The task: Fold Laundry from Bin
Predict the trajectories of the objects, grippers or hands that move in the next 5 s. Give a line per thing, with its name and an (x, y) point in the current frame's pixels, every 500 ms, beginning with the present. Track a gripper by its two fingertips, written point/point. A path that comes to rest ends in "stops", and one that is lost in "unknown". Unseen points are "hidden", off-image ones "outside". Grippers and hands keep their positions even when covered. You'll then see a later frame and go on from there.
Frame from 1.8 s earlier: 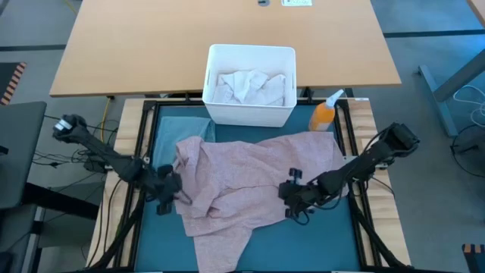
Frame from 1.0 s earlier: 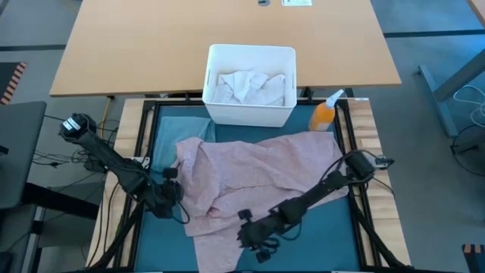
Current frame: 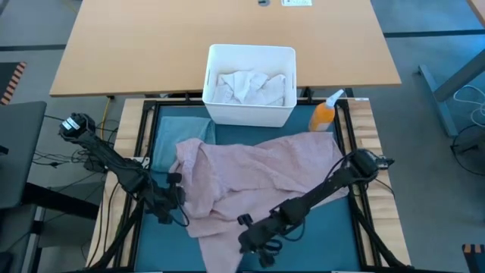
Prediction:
pink towel: (249, 187) (264, 209) (267, 213) (267, 214) (267, 214) (267, 214) (266, 215) stops
robot's left gripper: (186, 203)/(186, 203) (191, 227)/(191, 227) (191, 222)/(188, 229) (188, 192)/(188, 201) (182, 197)/(185, 203) (190, 197)/(191, 201) (194, 207)/(194, 207) (181, 233)/(181, 233) (171, 240)/(171, 240) stops
robot's right gripper: (242, 255)/(242, 255) outside outside/(271, 268) (277, 218)/(276, 211) (285, 195)/(285, 189) (311, 167)/(314, 162) (319, 185)/(322, 180) (312, 210)/(315, 206) (304, 217)/(305, 214) (313, 219)/(313, 210) (316, 215)/(316, 206)

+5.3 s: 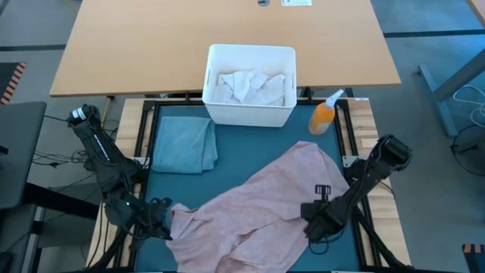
pink towel: (263, 216) (262, 210) (260, 206) (256, 204) stops
robot's left gripper: (172, 241)/(172, 241) (164, 243)/(164, 243) (163, 203)/(163, 203) (164, 205)/(164, 205) (161, 213)/(161, 213) (163, 216)/(163, 216) (164, 215)/(164, 215) (164, 205)/(164, 205) (162, 199)/(162, 204) (160, 188)/(161, 196) (170, 177)/(172, 185)
robot's right gripper: (318, 207)/(318, 206) (296, 162)/(296, 161) (297, 107)/(298, 107) (298, 146)/(299, 145) (301, 158)/(303, 155) (307, 179)/(311, 174) (301, 206)/(303, 204) (293, 164)/(295, 161) (282, 156)/(284, 150) (286, 150)/(289, 144) (291, 128)/(294, 124)

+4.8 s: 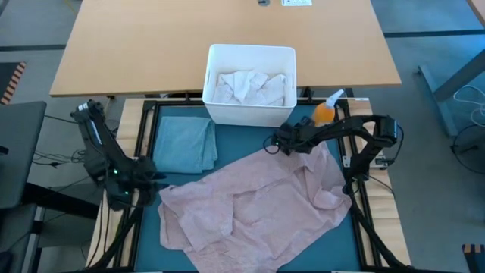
pink towel: (255, 205) (255, 205) (255, 204) (256, 203) (258, 199) (258, 199) (254, 202) (247, 205) stops
robot's left gripper: (168, 179)/(170, 186) (176, 185)/(178, 193) (175, 195)/(177, 202) (179, 194)/(180, 201) (181, 209)/(180, 217) (174, 221)/(173, 229) (158, 220)/(159, 228) (141, 204)/(142, 208) (181, 223)/(180, 228) (177, 232)/(177, 235) (163, 222)/(163, 222)
robot's right gripper: (292, 131)/(296, 127) (281, 138)/(285, 134) (261, 160)/(264, 156) (271, 149)/(274, 145) (274, 137)/(278, 134) (267, 145)/(270, 140) (270, 204)/(270, 197) (251, 208)/(251, 202) (282, 196)/(283, 190) (301, 180)/(303, 178) (311, 164)/(312, 163)

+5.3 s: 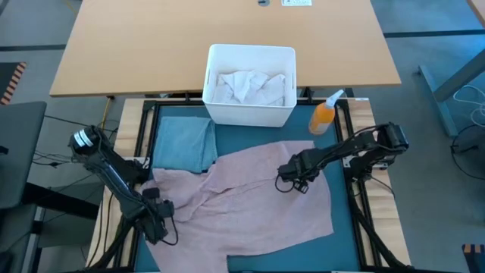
robot's left gripper: (158, 216)/(158, 216) (162, 215)/(162, 215) (166, 214)/(166, 214) (177, 245)/(177, 245) (168, 232)/(168, 235) (179, 268)/outside outside outside outside (177, 266)/(175, 271) outside
robot's right gripper: (311, 172)/(312, 171) (306, 157)/(306, 157) (316, 146)/(316, 146) (307, 185)/(307, 183) (322, 235)/(323, 230) (327, 247)/(326, 237) (330, 235)/(330, 226) (331, 230)/(330, 228) stops

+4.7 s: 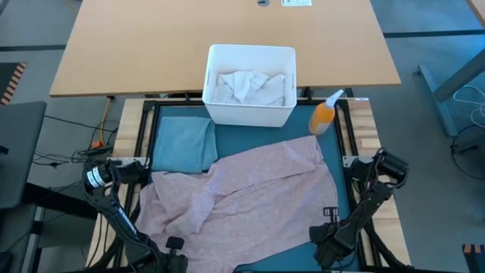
pink towel: (239, 208) (238, 208) (234, 205) (230, 200) (230, 196) stops
robot's left gripper: (177, 267)/(177, 267) outside outside (164, 230)/(164, 230) (159, 219)/(159, 219) (161, 217)/(161, 217) (163, 215)/(163, 215) (158, 212)/(158, 215) stops
robot's right gripper: (329, 229)/(329, 228) (333, 226)/(333, 226) (332, 212)/(332, 211) (316, 177)/(316, 176) (307, 161)/(307, 160) (304, 164)/(309, 156) (301, 185)/(301, 185) (298, 182)/(299, 181) (247, 201)/(246, 195) (225, 209)/(221, 201) (222, 205)/(221, 202)

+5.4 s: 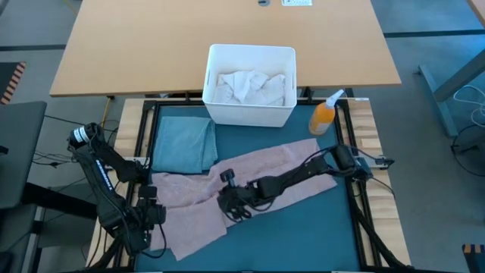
robot's left gripper: (158, 209)/(158, 217) (161, 209)/(160, 217) (169, 208)/(168, 216) (173, 204)/(173, 212) (174, 201)/(174, 201) (165, 187)/(165, 187) (151, 188)/(151, 193) (165, 235)/(165, 241) (162, 238)/(162, 245) (157, 240)/(156, 246) (154, 241)/(153, 248)
robot's right gripper: (219, 193)/(219, 192) (225, 180)/(225, 178) (226, 183)/(226, 177) (226, 183)/(226, 177) (236, 183)/(236, 177) (236, 187)/(236, 181) (242, 203)/(242, 197) (251, 213)/(250, 210) (258, 215)/(258, 214) (270, 207)/(270, 206) (276, 211)/(276, 210)

